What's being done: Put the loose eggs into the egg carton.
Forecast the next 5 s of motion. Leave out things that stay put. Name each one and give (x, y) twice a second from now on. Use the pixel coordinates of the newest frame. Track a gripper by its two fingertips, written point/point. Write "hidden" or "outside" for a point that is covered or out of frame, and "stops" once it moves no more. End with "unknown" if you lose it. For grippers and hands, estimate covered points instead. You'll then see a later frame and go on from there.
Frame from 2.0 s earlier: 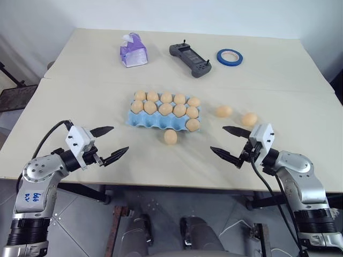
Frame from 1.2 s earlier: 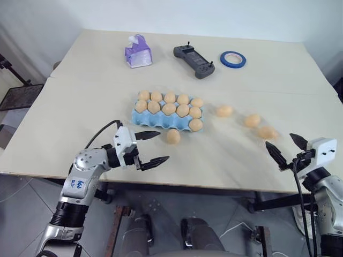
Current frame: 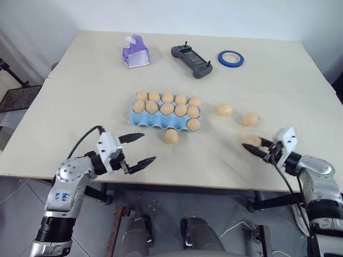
brown egg: (252, 142) (195, 123) (177, 122) (178, 123) (175, 123) (178, 123) (177, 122) (177, 121) hidden (178, 122) (175, 122)
brown egg: (250, 119) (252, 121) (248, 119) (250, 120) (247, 119) (249, 119) (221, 117) (187, 114) (164, 118) (164, 121) (161, 121)
left gripper: (145, 134)/(156, 157) (122, 137)/(137, 155) (128, 137)/(144, 155) (146, 135)/(159, 156) (157, 131)/(167, 154) (153, 135)/(165, 157) (145, 134)/(158, 155) (134, 134)/(149, 152) (128, 134)/(145, 151) (134, 132)/(150, 151) (151, 132)/(163, 153)
right gripper: (257, 137)/(242, 143) (199, 118)/(185, 127) (181, 110)/(168, 125) (250, 120)/(230, 131) (274, 131)/(252, 138) (253, 112)/(235, 119) (225, 110)/(209, 118) (191, 108)/(177, 117) (169, 109)/(158, 121) (198, 109)/(183, 126) (248, 127)/(227, 137)

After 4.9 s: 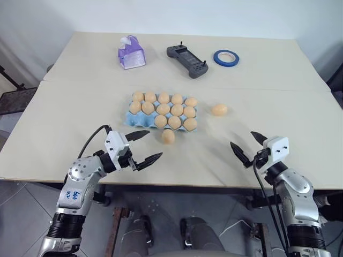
brown egg: (174, 122) (176, 123) (176, 122) (172, 123) hidden hidden hidden hidden (180, 122) (183, 122) (183, 123)
brown egg: (161, 121) (162, 121) (162, 121) (158, 121) (157, 121) (158, 120) (162, 120) (164, 120) (166, 120) (169, 120) (169, 120)
brown egg: (219, 110) (221, 111) (219, 111) (201, 99) (175, 105) (148, 116) (148, 118) (149, 119) (152, 119) (155, 118) (155, 118)
brown egg: (168, 137) (170, 137) (169, 137) (166, 137) (166, 137) (167, 137) (171, 137) (172, 137) (174, 136) (177, 137) (157, 131)
left gripper: (150, 131)/(163, 153) (153, 134)/(165, 156) (150, 135)/(163, 156) (129, 135)/(145, 154) (119, 136)/(137, 153) (113, 138)/(132, 154) (125, 137)/(143, 151) (144, 133)/(163, 147) (163, 131)/(179, 143) (171, 132)/(185, 140) (151, 127)/(165, 134)
right gripper: (250, 132)/(230, 141) (236, 110)/(217, 120) (222, 105)/(207, 112) (198, 91)/(188, 99) (172, 90)/(161, 104) (147, 94)/(134, 113) (171, 107)/(159, 129) (204, 124)/(191, 144) (224, 134)/(210, 154) (223, 134)/(209, 154) (217, 134)/(204, 155)

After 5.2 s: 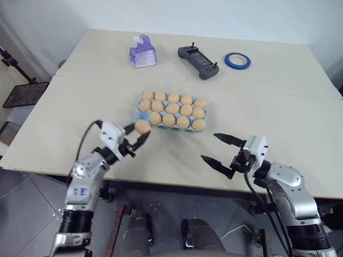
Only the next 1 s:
brown egg: (143, 127) (135, 117) (137, 117)
left gripper: (137, 124)/(151, 131) (121, 111)/(138, 122) (113, 109)/(131, 124)

